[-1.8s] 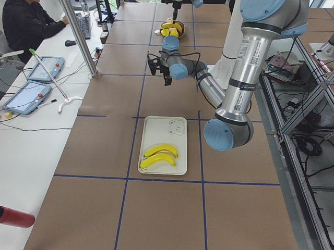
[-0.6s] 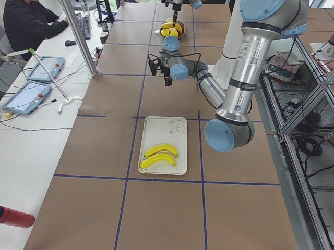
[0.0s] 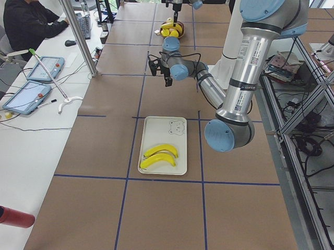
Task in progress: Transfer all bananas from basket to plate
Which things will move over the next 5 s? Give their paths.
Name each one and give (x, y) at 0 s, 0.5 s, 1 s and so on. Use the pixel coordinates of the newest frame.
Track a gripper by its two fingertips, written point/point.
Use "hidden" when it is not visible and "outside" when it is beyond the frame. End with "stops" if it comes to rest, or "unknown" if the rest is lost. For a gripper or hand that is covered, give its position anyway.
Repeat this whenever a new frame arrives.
yellow banana: (172, 27) (170, 22) (169, 16) (169, 24) (171, 37) (172, 48) (174, 50) (175, 52) (176, 54) (176, 54) (176, 57)
robot's left gripper: (167, 86)/(162, 74) (167, 86)/(163, 74) (167, 85)/(163, 74) (168, 77)/(165, 65) (169, 61)/(166, 48) (171, 56)/(168, 43) (171, 57)/(168, 43) (175, 58)/(172, 45) (175, 57)/(173, 45) (175, 54)/(174, 49) (174, 55)/(173, 50)
robot's right gripper: (175, 26)/(175, 25) (175, 22)/(175, 21) (172, 13)/(172, 13) (165, 17)/(165, 18) (169, 34)/(168, 35) (179, 45)/(177, 46) (183, 46)/(181, 48) (183, 48)/(182, 49) (184, 49)/(182, 50) (186, 48)/(183, 50) (187, 45)/(183, 48)

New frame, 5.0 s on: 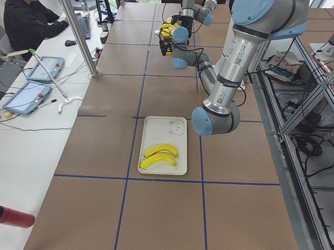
yellow banana: (176, 55) (172, 77) (167, 98) (163, 115) (159, 131) (160, 137) stops
robot's left gripper: (174, 55)/(173, 50) (167, 67)/(166, 63) (159, 99)/(159, 95) (157, 121)/(156, 117) (151, 135)/(150, 131) (151, 139)/(150, 130) (152, 124)/(151, 113) (156, 95)/(153, 83) (157, 85)/(154, 73) (163, 76)/(160, 64) (164, 74)/(161, 62)
robot's right gripper: (187, 45)/(183, 48) (184, 41)/(181, 44) (178, 38)/(176, 39) (175, 37)/(173, 38) (175, 36)/(173, 37) (175, 36)/(173, 37) (174, 33)/(173, 33) (174, 25)/(174, 23) (175, 19)/(174, 18) (174, 19)/(175, 18) (174, 22)/(175, 20)

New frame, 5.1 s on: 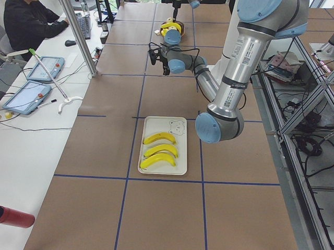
yellow banana: (172, 26) (172, 26) (172, 26) (172, 25) (167, 19) (162, 23) (158, 39) (167, 49) (175, 57) stops
robot's left gripper: (164, 74)/(161, 62) (165, 72)/(162, 60) (165, 72)/(162, 60) (165, 73)/(162, 61) (165, 74)/(161, 61) (165, 72)/(162, 59) (166, 64)/(163, 51) (167, 60)/(164, 47) (167, 60)/(164, 46) (168, 59)/(165, 46) (170, 59)/(167, 46)
robot's right gripper: (174, 22)/(175, 20) (175, 25)/(176, 22) (175, 25)/(176, 24) (175, 25)/(176, 25) (172, 16)/(172, 16) (163, 20)/(163, 20) (164, 39)/(163, 40) (175, 51)/(173, 51) (182, 56)/(180, 56) stops

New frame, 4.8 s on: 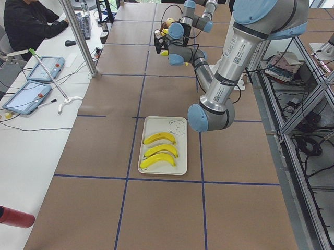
yellow banana: (175, 56) (176, 55) (176, 55) (176, 56) (175, 58) (173, 66) (171, 84) (168, 103) (166, 121) (165, 124) (165, 127)
robot's left gripper: (170, 58)/(167, 46) (171, 58)/(168, 46) (173, 58)/(170, 47) (172, 57)/(171, 52) (172, 57)/(171, 52) (167, 64)/(166, 60) (160, 81)/(159, 77) (162, 107)/(160, 103) (162, 121)/(160, 118) (163, 122)/(158, 113) (154, 111)/(150, 101)
robot's right gripper: (182, 54)/(180, 55) (182, 54)/(180, 55) (181, 54)/(180, 54) (181, 53)/(179, 54) (183, 49)/(178, 51) (184, 45)/(180, 46) (179, 42)/(176, 41) (175, 41)/(173, 39) (175, 40)/(173, 38) (173, 39)/(172, 37) (161, 25)/(159, 20)

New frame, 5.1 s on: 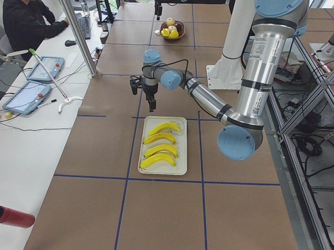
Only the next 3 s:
robot's left gripper: (152, 112)/(148, 101) (143, 129)/(145, 116) (147, 157)/(149, 140) (152, 177)/(153, 158) (153, 181)/(154, 162) stops
robot's right gripper: (159, 21)/(157, 16) (155, 1)/outside (163, 0)/outside (165, 0)/outside outside outside outside

